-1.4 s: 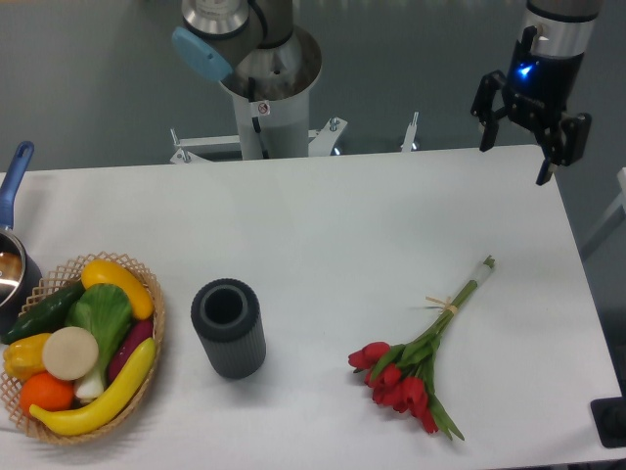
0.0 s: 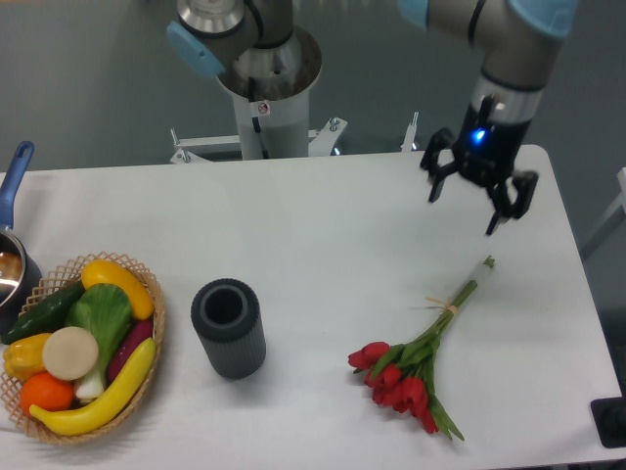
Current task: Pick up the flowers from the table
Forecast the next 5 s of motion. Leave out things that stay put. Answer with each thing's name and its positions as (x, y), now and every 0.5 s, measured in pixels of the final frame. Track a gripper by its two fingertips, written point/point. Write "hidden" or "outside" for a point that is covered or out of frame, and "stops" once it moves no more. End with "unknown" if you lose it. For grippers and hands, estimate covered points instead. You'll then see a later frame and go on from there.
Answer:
bouquet of red tulips: (419, 355) (419, 355) (419, 355) (419, 355) (419, 355) (419, 355) (419, 355) (417, 350) (428, 346) (433, 333) (433, 314)
gripper: (490, 227)/(437, 198) (472, 294)/(418, 268) (466, 326)/(415, 300) (463, 335)/(417, 307) (450, 341)/(406, 312) (447, 346)/(404, 316) (440, 346)/(405, 322) (431, 342)/(416, 332) (442, 335)/(434, 330) (446, 327)/(436, 323) (442, 304)/(430, 300)

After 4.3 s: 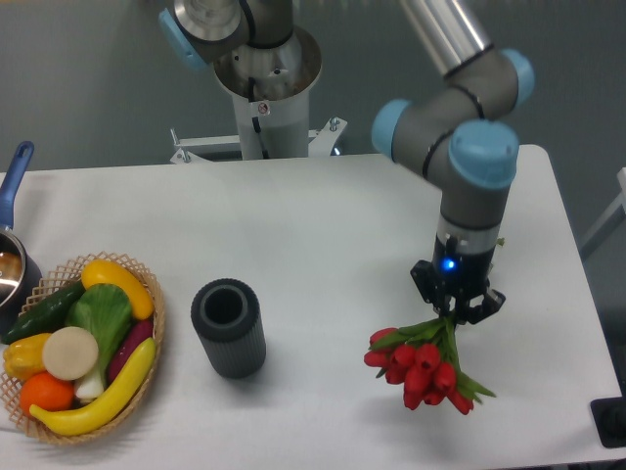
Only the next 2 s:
bouquet of red tulips: (433, 341) (433, 322) (433, 304) (432, 290) (428, 280)
gripper: (457, 326)/(448, 322) (444, 315)/(432, 311) (437, 299)/(424, 295) (428, 291)/(415, 286) (420, 288)/(407, 283)

